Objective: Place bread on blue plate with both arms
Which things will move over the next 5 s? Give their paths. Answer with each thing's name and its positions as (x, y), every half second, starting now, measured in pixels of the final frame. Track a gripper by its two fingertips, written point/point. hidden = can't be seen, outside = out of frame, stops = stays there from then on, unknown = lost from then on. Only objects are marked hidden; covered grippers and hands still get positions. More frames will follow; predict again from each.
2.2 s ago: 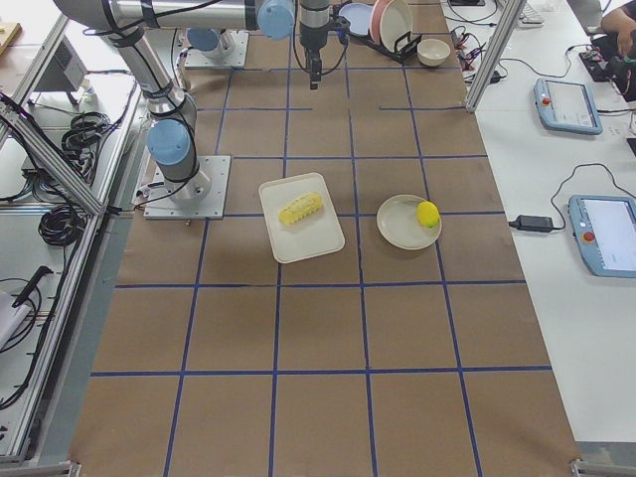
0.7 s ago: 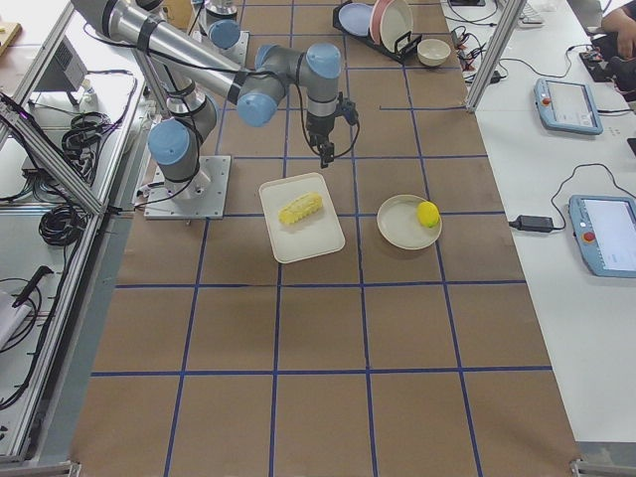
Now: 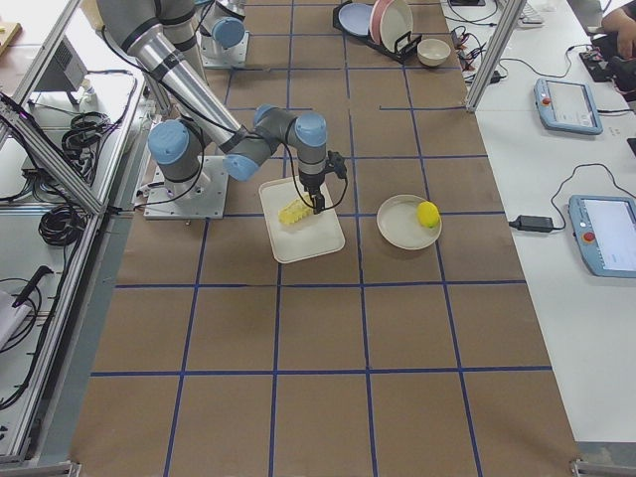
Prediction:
yellow ridged bread: (300, 208) (300, 208) (307, 176) (312, 139) (307, 101) (305, 85) (304, 85) (303, 86) (301, 88) (299, 90) (298, 93)
blue plate: (357, 19) (357, 19) (357, 18) (358, 16) (357, 10) (354, 15) (350, 26) (345, 37) (344, 55) (345, 79) (347, 101)
robot's left gripper: outside (359, 10)/(358, 13) (360, 14)/(360, 14) (363, 8)/(363, 9) (360, 4)/(360, 4) outside outside (340, 13)/(340, 13) (349, 49)/(349, 49) (352, 74)/(352, 74) (352, 85)/(352, 85)
robot's right gripper: (308, 193)/(317, 214) (306, 202)/(310, 214) (313, 184)/(314, 186) (323, 127)/(324, 129) (316, 89)/(316, 91) (312, 84)/(312, 86) (311, 85)/(311, 87) (311, 85)/(311, 87) (310, 85)/(311, 88) (308, 88)/(308, 91) (306, 92)/(307, 95)

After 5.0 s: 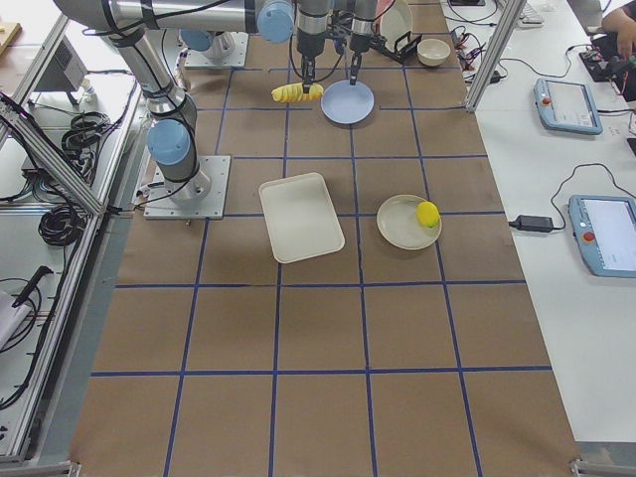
yellow ridged bread: (297, 92) (314, 95) (331, 97) (342, 100) (348, 104) (354, 108) stops
robot's left gripper: (352, 85)/(352, 85) (357, 64)/(357, 69) (350, 19)/(350, 29) outside outside outside outside stops
robot's right gripper: (306, 92)/(306, 94) (328, 102)/(329, 105) (345, 96)/(346, 98) (356, 100)/(358, 103) (362, 92)/(367, 103) (367, 68)/(374, 83) (357, 47)/(364, 64) (333, 51)/(339, 69) (313, 69)/(317, 87) (330, 64)/(334, 81) (339, 58)/(344, 75)

